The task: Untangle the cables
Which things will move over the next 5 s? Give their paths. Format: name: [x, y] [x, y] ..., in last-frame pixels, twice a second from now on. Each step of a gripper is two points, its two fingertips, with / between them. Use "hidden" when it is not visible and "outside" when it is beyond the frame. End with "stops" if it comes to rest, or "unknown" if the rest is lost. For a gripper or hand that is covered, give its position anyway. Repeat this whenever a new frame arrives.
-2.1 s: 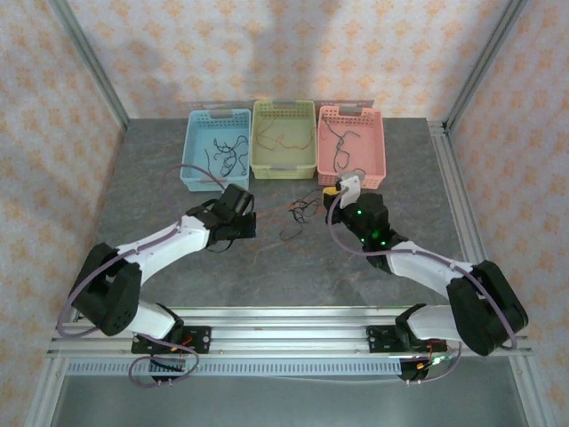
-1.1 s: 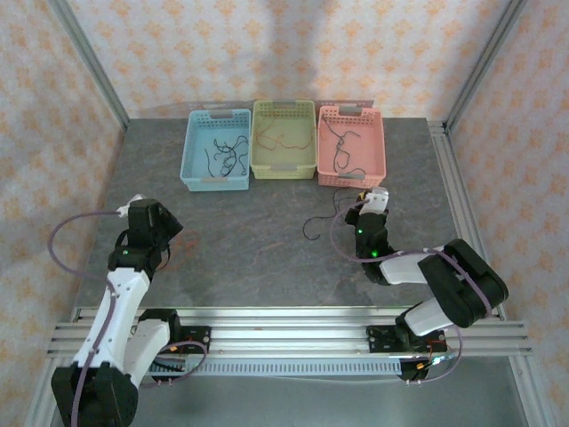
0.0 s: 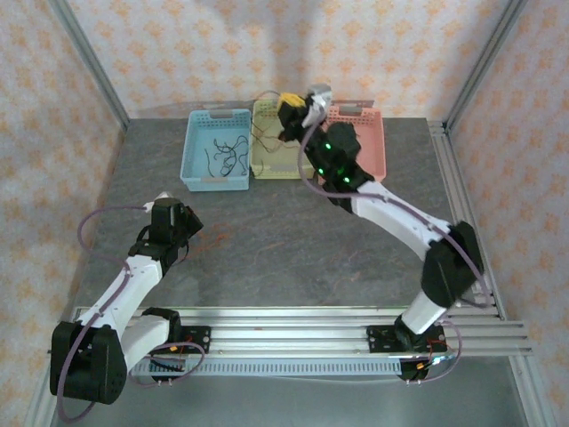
long black cable: [265, 133] [236, 137] [225, 136] stops
orange cable: [204, 240] [204, 240] [204, 240] [221, 233] [270, 216] [265, 227] [265, 227] [265, 227] [267, 227] [269, 228] [272, 225]
short black cable: hidden hidden hidden hidden [279, 210] [262, 213] [262, 213] [262, 213] [263, 215] [264, 217] [274, 217]
robot's left gripper: [192, 217]/[192, 217] [193, 217]/[193, 217] [192, 217]/[192, 217] [216, 212]/[216, 212] [246, 203]/[246, 203] [242, 200]/[242, 200] stops
robot's right gripper: [283, 97]/[283, 97] [232, 87]/[235, 87] [238, 152]/[249, 149] [283, 208]/[292, 201] [281, 220]/[292, 212] [279, 219]/[289, 211] [268, 224]/[277, 216] [266, 221]/[276, 214] [258, 197]/[269, 195] [259, 208]/[270, 206] [266, 207]/[267, 207]

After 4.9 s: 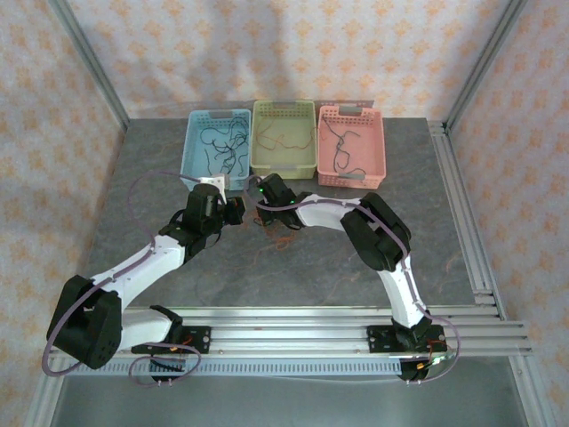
orange cable: [271, 229] [276, 213] [276, 206] [259, 210] [243, 213] [245, 215] [246, 215] [246, 215] [249, 216] [229, 169] [216, 58]
short black cable: [264, 219] [315, 211] [339, 207] [341, 206] stops
robot's left gripper: [241, 201]/[242, 201] [241, 203]/[241, 203] [238, 201]/[238, 201] [226, 204]/[226, 204] [171, 213]/[171, 213] [184, 218]/[184, 218] [189, 216]/[190, 215] [184, 226]/[198, 215] [200, 222]/[200, 222] [234, 155]/[234, 155] [197, 42]/[197, 42]
robot's right gripper: [263, 209]/[267, 208] [309, 200]/[310, 200] [349, 198]/[349, 198] [351, 197]/[352, 197] stops

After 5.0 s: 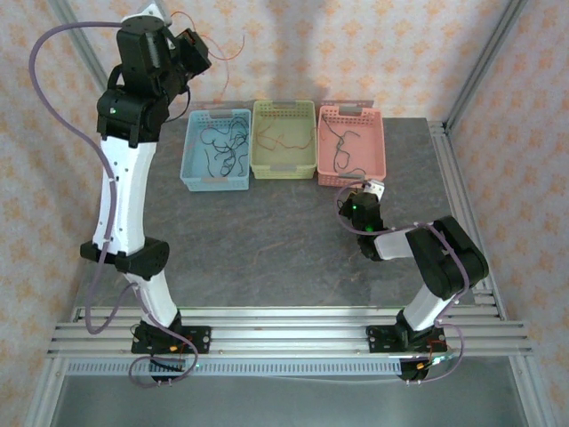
orange cable: [216, 58] [234, 71] [251, 92] [266, 127] [277, 144] [281, 149] stops
short black cable: [343, 204] [341, 204] [340, 205] [339, 205] [338, 206] [338, 206] [328, 208] [312, 211] [306, 213] stops
robot's left gripper: [197, 42]/[197, 42] [215, 57]/[216, 56] [240, 68]/[240, 68] [270, 101]/[270, 101] [264, 106]/[280, 99] [255, 129]/[273, 123] [244, 168]/[262, 162] [257, 214]/[271, 211] [299, 209]/[310, 212] [300, 213]/[306, 214] [288, 213]/[288, 213]
robot's right gripper: [354, 194]/[355, 194] [351, 196]/[352, 196] [351, 196]/[351, 196] [350, 196]/[351, 196] [350, 196]/[350, 196] [349, 195]/[349, 195] [336, 193]/[337, 193] [309, 195]/[309, 195] stops

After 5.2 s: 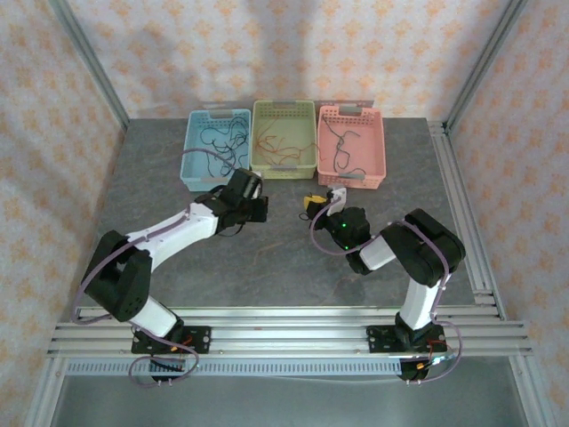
short black cable: [306, 213] [306, 213] [306, 213] [306, 213] [306, 213] [307, 211] [308, 210] [309, 209] [303, 202] [293, 197] [285, 186]
robot's left gripper: [262, 208]/[262, 208] [290, 212]/[303, 216] [298, 210]/[307, 213] [302, 212]/[302, 212] [278, 206]/[278, 207] [287, 209]/[303, 215] [293, 203]/[305, 216] [299, 207]/[304, 217] [298, 213]/[298, 213] [280, 204]/[281, 204] [266, 192]/[266, 192]

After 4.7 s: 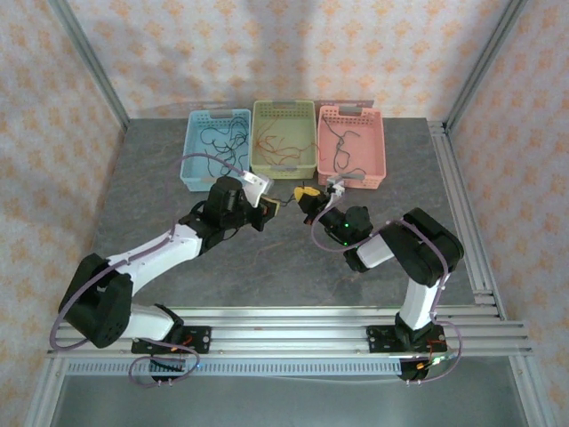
short black cable: [290, 197] [281, 179] [287, 178] [295, 195] [296, 193] [300, 190] [302, 189] [302, 189] hidden hidden hidden
robot's left gripper: [276, 202]/[276, 202] [262, 186]/[262, 186] [277, 193]/[277, 193] [283, 209]/[283, 209] [281, 206]/[282, 207] [277, 189]/[288, 197] [289, 195]/[301, 205] [287, 188]/[298, 198] [290, 179]/[302, 190] [296, 194]/[300, 198] [293, 192]/[293, 192]
robot's right gripper: [300, 189]/[300, 189] [310, 191]/[317, 190] [299, 199]/[308, 195] [297, 202]/[302, 199] [296, 203]/[296, 203] [298, 202]/[298, 202] [298, 201]/[298, 201] [298, 201]/[298, 201] [298, 201]/[298, 201] [298, 203]/[298, 203] [295, 199]/[295, 199]

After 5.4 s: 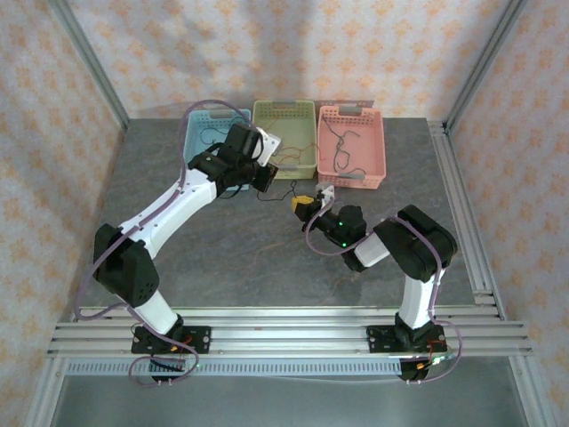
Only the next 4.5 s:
short black cable: [280, 193] [272, 187] [269, 219] [276, 232] [276, 232] [277, 231] [266, 218] [222, 172] [222, 164] [222, 164]
robot's left gripper: [272, 173]/[272, 173] [237, 164]/[237, 164] [218, 148]/[218, 148] [227, 160]/[233, 159] [261, 208]/[276, 213] [262, 219]/[275, 225] [268, 221]/[268, 221] [216, 146]/[216, 146] [195, 147]/[208, 142] [154, 194]/[172, 185]
robot's right gripper: [294, 199]/[294, 199] [295, 198]/[295, 198] [295, 199]/[301, 196] [296, 198]/[303, 195] [301, 197]/[308, 194] stops

